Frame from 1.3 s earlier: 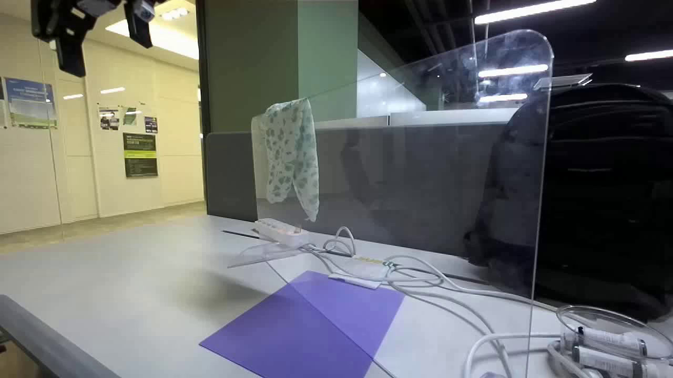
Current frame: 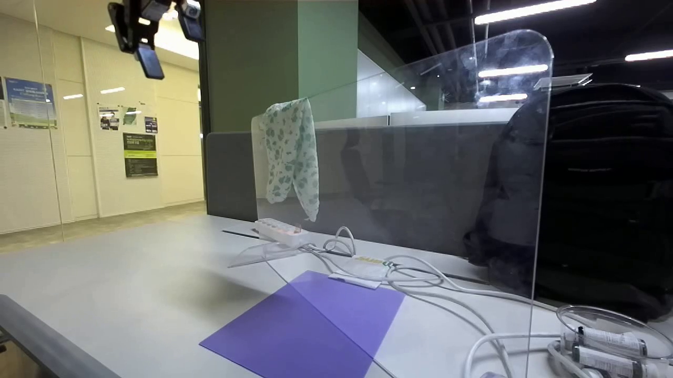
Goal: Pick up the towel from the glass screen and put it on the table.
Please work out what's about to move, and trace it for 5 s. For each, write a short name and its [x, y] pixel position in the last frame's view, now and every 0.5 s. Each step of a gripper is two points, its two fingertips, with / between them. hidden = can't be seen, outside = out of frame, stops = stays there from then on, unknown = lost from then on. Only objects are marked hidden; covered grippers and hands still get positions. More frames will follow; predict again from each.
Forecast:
green patterned towel: [287, 152] [287, 152] [287, 152] [287, 152] [288, 153] [293, 154] [292, 154] [285, 151] [277, 146] [252, 182] [218, 249]
gripper: [197, 41]/[159, 75] [264, 39]/[233, 63] [278, 36]/[247, 59] [298, 27]/[266, 50] [319, 87]/[286, 98] [319, 106]/[292, 112] [303, 116]/[293, 118] [288, 125]/[287, 125] [253, 150]/[252, 150] [231, 176]/[230, 176] [218, 207]/[218, 207]

